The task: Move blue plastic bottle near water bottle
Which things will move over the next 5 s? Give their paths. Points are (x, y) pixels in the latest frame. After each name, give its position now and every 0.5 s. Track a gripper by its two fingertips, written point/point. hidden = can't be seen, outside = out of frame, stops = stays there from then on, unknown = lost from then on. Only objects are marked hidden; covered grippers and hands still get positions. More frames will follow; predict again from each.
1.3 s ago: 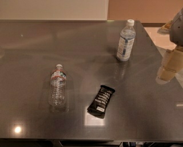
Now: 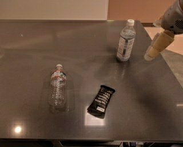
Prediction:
blue-labeled plastic bottle: (126, 42) (126, 42) (126, 42) (126, 42) (126, 41) (125, 40) (121, 41) (107, 44) (94, 49) (84, 56) (79, 63)
robot gripper: (147, 58)/(154, 24) (138, 54)/(149, 24) (131, 51)/(143, 25) (125, 48)/(138, 25) (124, 45)/(133, 29) (122, 42)/(128, 33) (118, 42)/(124, 33) (104, 45)/(110, 35) (92, 50)/(97, 40) (83, 57)/(87, 46) (78, 66)/(82, 53)

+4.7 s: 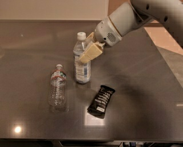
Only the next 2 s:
blue-labeled plastic bottle: (82, 59) (79, 64) (77, 66) (77, 67) (77, 68)
robot gripper: (81, 61)/(84, 49) (77, 67)/(81, 54) (75, 69)/(79, 56) (76, 72)/(78, 52) (76, 76)/(76, 49)

